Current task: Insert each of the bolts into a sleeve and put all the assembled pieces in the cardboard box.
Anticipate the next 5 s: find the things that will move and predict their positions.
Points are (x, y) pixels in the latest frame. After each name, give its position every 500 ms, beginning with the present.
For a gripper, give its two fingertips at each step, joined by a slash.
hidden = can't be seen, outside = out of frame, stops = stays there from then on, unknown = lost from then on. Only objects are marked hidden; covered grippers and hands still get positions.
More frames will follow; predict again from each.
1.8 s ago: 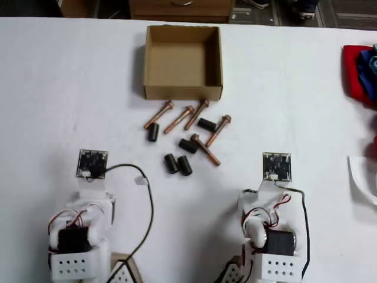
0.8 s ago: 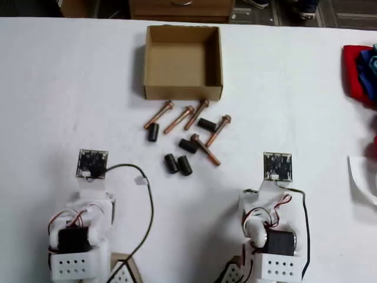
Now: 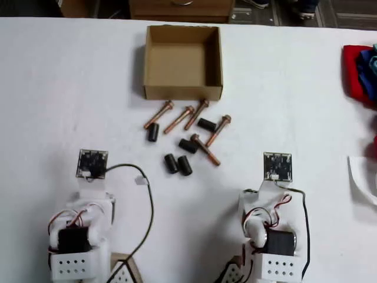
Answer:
right gripper: (255, 195)/(260, 195) (242, 169)/(253, 171) (220, 168)/(232, 166) (197, 168)/(212, 160) (179, 167)/(195, 156) (178, 168)/(194, 158) (178, 168)/(194, 160) (180, 167)/(192, 161) (182, 160)/(193, 155) (200, 141)/(211, 137) (248, 155)/(259, 152)

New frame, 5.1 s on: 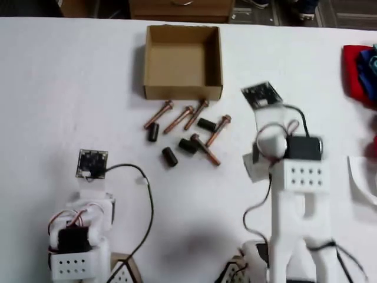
black sleeve: hidden hidden hidden (248, 162) (248, 160) (245, 142) (248, 137) (252, 136) (256, 136) (259, 136) (254, 135)
left gripper: (96, 203)/(101, 203) (99, 203)/(104, 203) (102, 202)/(107, 203) (93, 180)/(97, 180) (83, 141)/(87, 141) (100, 124)/(105, 125) (119, 118)/(127, 121) (137, 113)/(148, 117) (152, 108)/(165, 112) (152, 100)/(160, 103) (154, 92)/(159, 93)
right gripper: (259, 160)/(270, 156) (252, 161)/(263, 158) (245, 161)/(256, 159) (243, 164)/(254, 162) (241, 163)/(253, 161) (239, 146)/(251, 144) (242, 141)/(254, 139) (246, 140)/(258, 139) (250, 139)/(262, 138) (252, 138)/(265, 138) (247, 136)/(260, 136)

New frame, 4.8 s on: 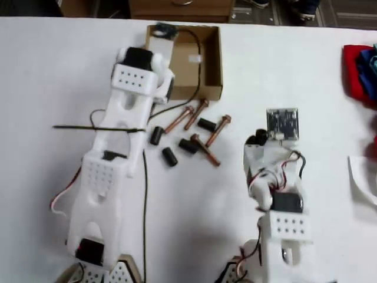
copper bolt: hidden hidden hidden (180, 75) (202, 83) (212, 81) (216, 85) (211, 97) (207, 108) (205, 124) (221, 123)
black sleeve: (261, 136) (243, 133) (225, 129) (212, 127) (207, 128) hidden hidden hidden hidden (205, 132) (220, 129)
left gripper: (151, 96)/(157, 97) (157, 86)/(163, 88) (162, 77)/(169, 78) (177, 78)/(185, 79) (199, 86)/(208, 88) (209, 83)/(217, 86) (212, 87)/(220, 90) (207, 99)/(214, 102) (198, 107)/(213, 113) (186, 116)/(217, 130) (133, 128)/(159, 134)
right gripper: (254, 137)/(267, 138) (236, 133)/(250, 133) (218, 129)/(232, 129) (205, 128)/(218, 126) (201, 130)/(213, 126) (200, 131)/(213, 127) (199, 131)/(212, 127) (199, 132)/(211, 128) (199, 132)/(211, 128) (199, 133)/(211, 129) (214, 129)/(227, 127)

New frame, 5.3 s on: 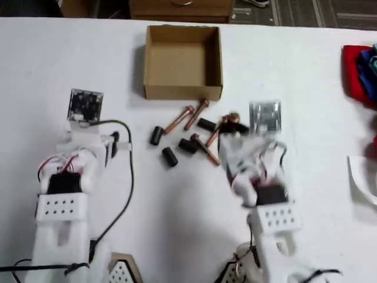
copper bolt: (233, 120) (220, 75) (213, 65) (207, 64) (204, 69) (203, 69) hidden (212, 74) stops
black sleeve: (232, 127) hidden hidden hidden hidden hidden hidden (212, 73) stops
left gripper: (94, 136)/(116, 134) (98, 148)/(119, 149) (99, 151)/(120, 153) (99, 153)/(120, 154) (99, 153)/(120, 154) (99, 153)/(120, 154) (99, 153)/(120, 154) (99, 153)/(120, 154) (99, 153)/(120, 154) (99, 153)/(120, 154) (96, 153)/(117, 154)
right gripper: (225, 126)/(239, 125) (215, 75)/(226, 76) (208, 65)/(219, 65) (202, 65)/(213, 64) (199, 71)/(210, 68) (198, 71)/(211, 68) (207, 70)/(224, 68) (228, 72)/(244, 72) (226, 78)/(242, 78) (224, 78)/(240, 78) (221, 81)/(237, 77)

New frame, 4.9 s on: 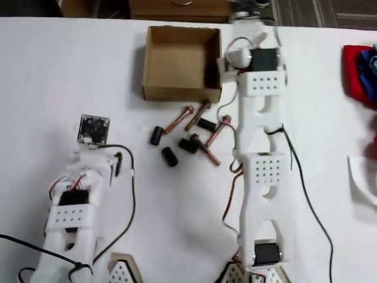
left gripper: (99, 153)/(120, 154) (84, 154)/(104, 153) (72, 156)/(92, 152) (72, 156)/(92, 152) (72, 156)/(92, 152) (72, 156)/(92, 152) (72, 156)/(92, 152) (84, 154)/(104, 152) (131, 141)/(151, 143) (176, 138)/(196, 137) (186, 141)/(207, 138)
right gripper: (226, 72)/(243, 70) (202, 115)/(216, 108) (185, 150)/(197, 138) (198, 151)/(209, 141) (210, 152)/(220, 144) (227, 153)/(237, 148) (240, 159)/(251, 155) (248, 166)/(258, 162) (274, 160)/(286, 162) stops

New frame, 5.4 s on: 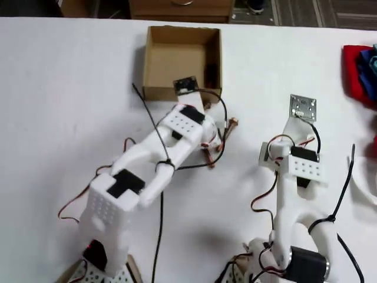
copper bolt: (206, 150) (201, 152) (199, 151) (189, 150) (188, 152) (186, 153) (186, 152) (187, 150) hidden hidden hidden
left gripper: (195, 143)/(216, 139) (189, 140)/(207, 136) (183, 135)/(201, 131) (177, 131)/(194, 128) (178, 129)/(189, 128) (178, 127)/(185, 127) (180, 124)/(187, 124) (182, 121)/(188, 121) (180, 115)/(187, 115) (178, 109)/(185, 109) (176, 105)/(184, 105)
right gripper: (274, 159)/(285, 160) (277, 159)/(288, 161) (277, 159)/(288, 161) (277, 159)/(288, 161) (277, 159)/(288, 161) (277, 159)/(288, 161) (279, 160)/(290, 163) (281, 161)/(292, 164) (270, 155)/(283, 157) (257, 146)/(270, 147) (249, 141)/(263, 141)

